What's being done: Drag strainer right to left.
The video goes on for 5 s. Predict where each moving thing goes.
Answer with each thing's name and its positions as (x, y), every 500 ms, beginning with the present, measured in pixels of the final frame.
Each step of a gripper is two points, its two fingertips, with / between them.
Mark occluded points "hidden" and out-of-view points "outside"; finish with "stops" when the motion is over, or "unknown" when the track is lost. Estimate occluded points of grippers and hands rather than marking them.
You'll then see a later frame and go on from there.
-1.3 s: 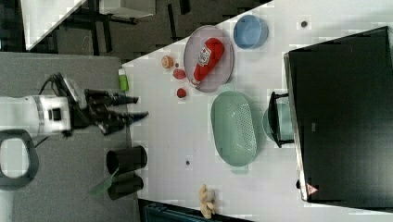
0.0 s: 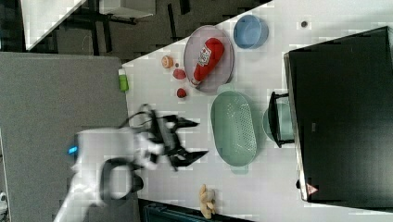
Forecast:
green oval strainer: (234, 128) (234, 128) (234, 128) (230, 130) (219, 134) (207, 135) (195, 136) (182, 137) (174, 138) (167, 138) (166, 137)
black robot gripper: (200, 124)/(209, 151) (221, 120)/(227, 146) (236, 118)/(240, 143) (231, 123)/(233, 147) (219, 126)/(221, 149) (207, 127)/(209, 150) (194, 127)/(196, 148) (181, 126)/(183, 147) (174, 128)/(175, 148) (168, 129)/(170, 148) (162, 128)/(165, 147)

